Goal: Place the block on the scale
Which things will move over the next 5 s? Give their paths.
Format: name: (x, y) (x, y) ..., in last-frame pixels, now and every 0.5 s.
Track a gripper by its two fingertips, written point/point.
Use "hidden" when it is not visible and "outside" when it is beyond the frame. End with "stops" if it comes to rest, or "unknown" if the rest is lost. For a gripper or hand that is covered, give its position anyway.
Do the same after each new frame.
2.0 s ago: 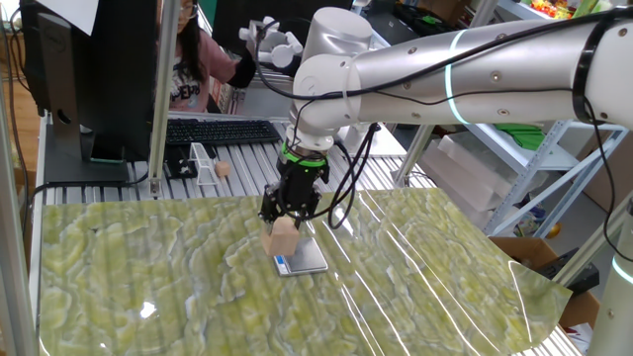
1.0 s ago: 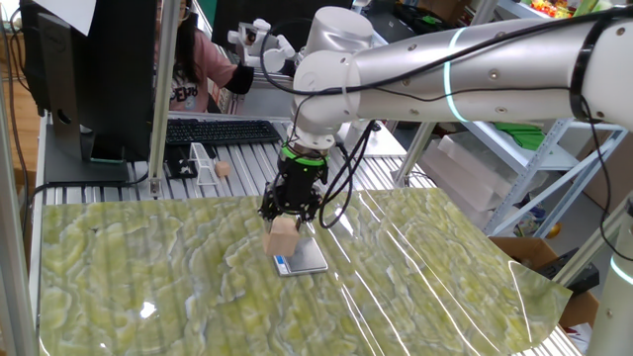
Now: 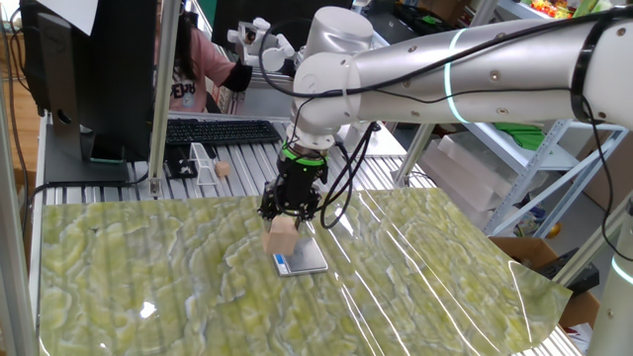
wooden block: (280, 235) (280, 228) (287, 227) (288, 224) (289, 221) (292, 216) (298, 210) (301, 216) (304, 222) (304, 225) (304, 228)
gripper: (268, 231)/(292, 232) (268, 226)/(292, 226) (275, 224)/(298, 225) (276, 218)/(299, 218) (277, 218)/(300, 218) (281, 205)/(303, 205) (289, 208)/(311, 207) (292, 219)/(314, 219) (295, 219)/(317, 218) (299, 221)/(320, 220) (296, 224)/(318, 223)

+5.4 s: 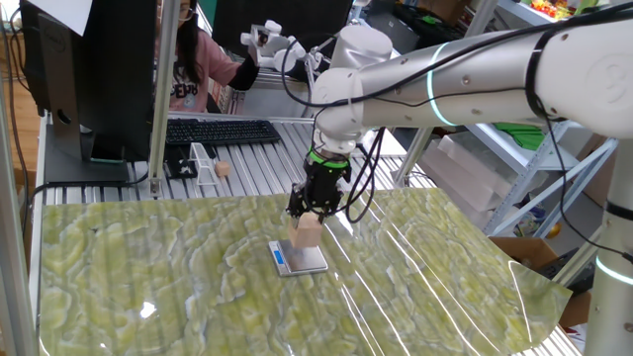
wooden block: (305, 230) (304, 233) (303, 237) (302, 240) stops
gripper: (296, 228)/(317, 227) (296, 231)/(317, 230) (296, 235)/(317, 234) (294, 237)/(316, 236) (293, 239)/(314, 238) stops

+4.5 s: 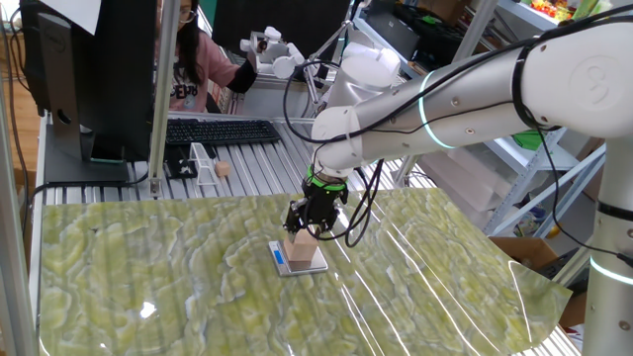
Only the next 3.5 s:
gripper: (293, 242)/(314, 241) (292, 242)/(314, 242) (291, 241)/(318, 241) (295, 236)/(325, 235) (307, 231)/(331, 230) (319, 229)/(333, 227) (324, 224)/(324, 224) (323, 223)/(323, 223)

